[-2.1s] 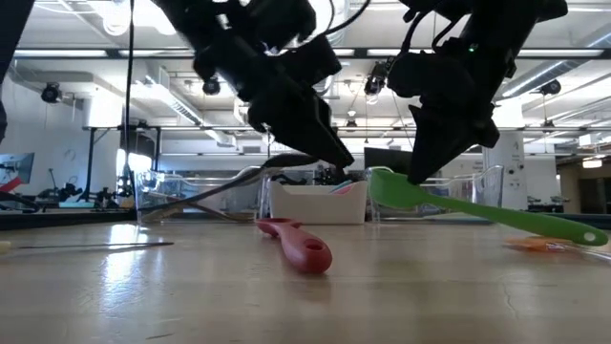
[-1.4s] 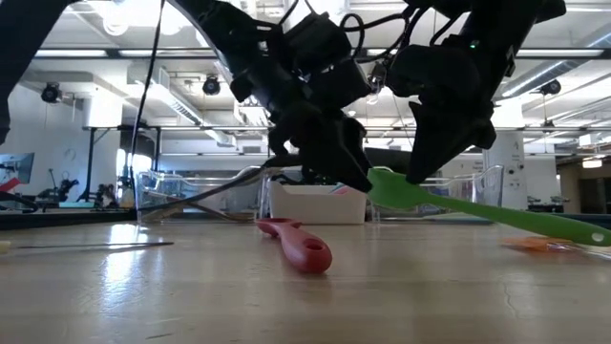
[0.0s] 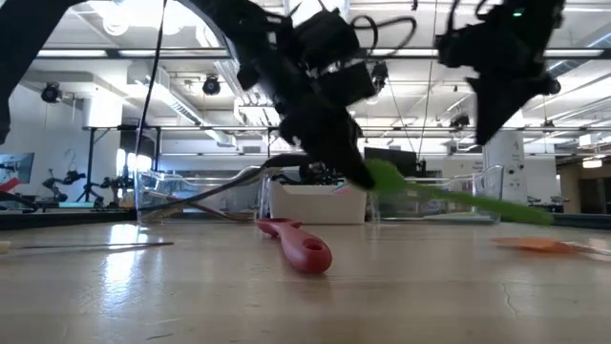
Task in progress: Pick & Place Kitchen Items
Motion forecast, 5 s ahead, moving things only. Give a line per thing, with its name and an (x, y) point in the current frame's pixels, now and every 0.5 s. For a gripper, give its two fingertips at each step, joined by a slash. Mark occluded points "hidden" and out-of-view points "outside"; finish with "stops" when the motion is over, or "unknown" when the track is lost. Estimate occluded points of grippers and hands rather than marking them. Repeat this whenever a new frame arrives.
green spatula: (447, 195) (382, 104) (339, 124) (349, 118) (347, 100) (348, 102) (346, 104) (352, 110) (357, 124) (344, 143) (337, 167)
robot's left gripper: (369, 183)/(368, 182) (350, 112)/(351, 111) (315, 131)/(316, 130) (317, 127)/(318, 126) (311, 107)/(311, 107) (308, 106)/(308, 105) (306, 109)/(306, 108) (303, 115)/(304, 111) (273, 137)/(274, 132) (251, 109)/(253, 101) (242, 83)/(244, 73)
robot's right gripper: (479, 143)/(479, 143) (531, 154)/(531, 154) (520, 159)/(520, 159) (442, 104)/(442, 104) (407, 73)/(407, 77) (393, 106)/(391, 109) (393, 118)/(393, 118) (400, 116)/(400, 116) (408, 129)/(408, 129) (381, 141)/(381, 141) (380, 162)/(380, 161)

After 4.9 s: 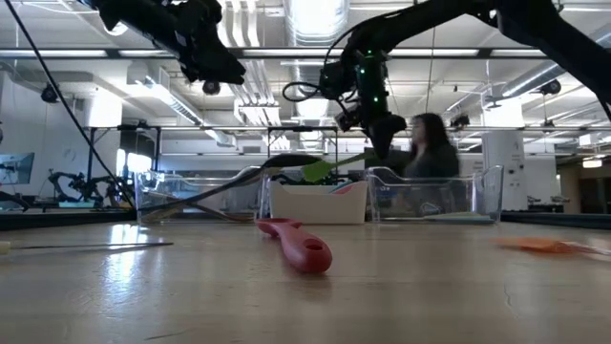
green spatula: (338, 164) (333, 180) (328, 179) (326, 178) (324, 181) (330, 190) stops
robot's left gripper: (243, 84)/(244, 74) (243, 83)/(244, 73) (245, 80)/(246, 71) (247, 76)/(249, 67) (247, 76)/(248, 67) (247, 77)/(248, 69) (247, 77)/(248, 68) (247, 77)/(248, 68) (239, 88)/(240, 79) (194, 118)/(191, 106) (119, 106)/(116, 80)
robot's right gripper: (382, 159)/(382, 159) (377, 169)/(377, 168) (369, 166)/(368, 166) (364, 163)/(364, 163) (360, 165)/(358, 163) (359, 163)/(354, 158) (381, 138)/(379, 135) (386, 94)/(386, 94) (398, 75)/(398, 75) (440, 86)/(440, 86) (427, 100)/(427, 100)

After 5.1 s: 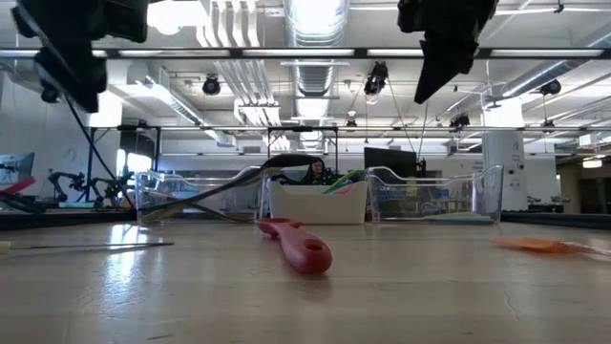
pale yellow knife: (52, 247) (52, 247) (52, 247) (52, 247) (54, 247) (59, 239) (83, 194) (177, 151) (252, 110) (321, 84) (342, 64)
robot's left gripper: (99, 106)/(97, 78) (26, 138)/(19, 110) outside outside outside outside (48, 194)/(46, 193) (181, 148)/(183, 143) (269, 100)/(271, 95) (320, 83)/(321, 79) (344, 63)/(344, 58)
robot's right gripper: (419, 101)/(419, 101) (412, 113)/(412, 113) (406, 113)/(406, 113) (403, 113)/(403, 113) (403, 114)/(403, 114) (401, 114)/(401, 114) (400, 114)/(401, 114) (402, 120)/(402, 120) (384, 87)/(384, 87) (374, 41)/(375, 44) (371, 31)/(375, 48)

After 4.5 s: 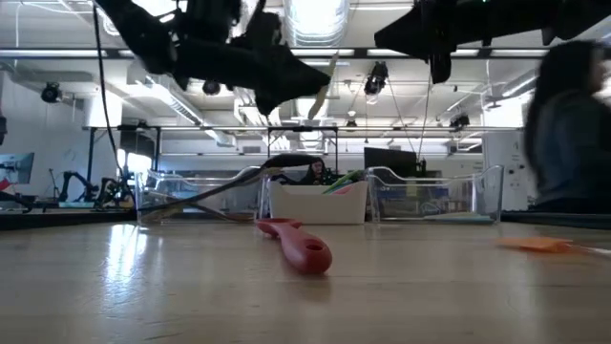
pale yellow knife: (325, 87) (343, 63) (363, 45) (380, 47) (391, 51) (406, 65) (417, 106) (429, 147) (438, 173) (446, 192) (447, 211)
robot's left gripper: (323, 84)/(324, 80) (345, 59)/(345, 55) (361, 46)/(361, 41) (389, 41)/(389, 36) (387, 44)/(387, 36) (360, 50)/(359, 22) (297, 48)/(297, 27) (279, 43)/(278, 20) stops
robot's right gripper: (374, 40)/(375, 43) (371, 31)/(375, 48) (369, 27)/(373, 46) (370, 28)/(373, 42) (371, 33)/(372, 36) (394, 64)/(395, 65) (419, 111)/(420, 111) (420, 158)/(421, 158) (432, 189)/(432, 188) (443, 207)/(443, 206) (439, 207)/(440, 206)

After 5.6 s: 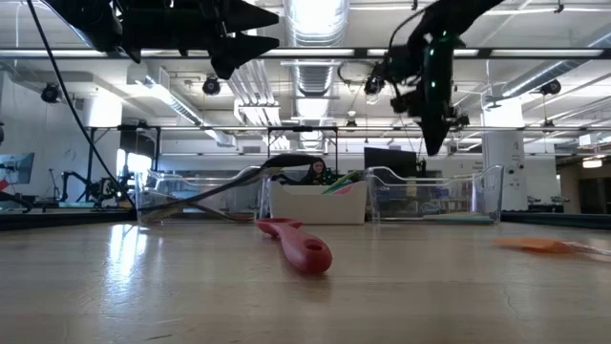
red slotted spoon: (297, 243) (297, 243) (297, 243) (297, 243) (297, 243) (297, 243) (319, 238) (350, 198) (349, 122) (325, 43) (314, 27)
robot's left gripper: (279, 43)/(278, 20) (277, 63)/(277, 39) (259, 102)/(262, 71) (270, 104)/(248, 95) (295, 150)/(257, 154) (295, 212)/(248, 221) (286, 234)/(262, 239) (295, 220)/(290, 222) (333, 141)/(331, 141) (331, 52)/(332, 50) (316, 41)/(318, 38)
robot's right gripper: (431, 157)/(434, 156) (426, 86)/(428, 92) (447, 84)/(448, 91) (451, 109)/(451, 113) (452, 111)/(452, 115) (452, 111)/(452, 114) (451, 111)/(451, 114) (449, 110)/(449, 113) (443, 89)/(443, 97) (414, 73)/(413, 83) (367, 78)/(373, 87)

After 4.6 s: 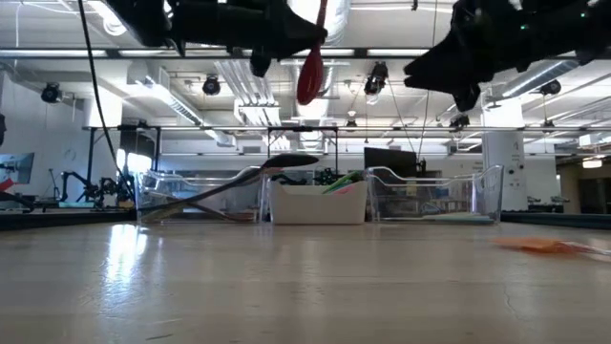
red slotted spoon: (319, 29) (313, 27) (313, 27) (312, 27) (337, 23) (390, 26) (419, 67) (403, 97) (391, 103) stops
robot's left gripper: (325, 42)/(326, 38) (316, 41)/(318, 38) (316, 43)/(318, 40) (320, 36)/(322, 33) (320, 38)/(323, 33) (316, 51)/(323, 31) (307, 64)/(312, 52) (299, 82)/(298, 78) (318, 100)/(315, 99) (321, 66)/(316, 59) (332, 101)/(328, 101)
robot's right gripper: (405, 73)/(405, 83) (354, 72)/(362, 83) (305, 65)/(324, 79) (289, 85)/(303, 90) (317, 91)/(319, 91) (407, 74)/(408, 73) (461, 101)/(460, 100) (457, 127)/(455, 125) (438, 122)/(436, 121) (445, 129)/(443, 127) (445, 129)/(444, 128)

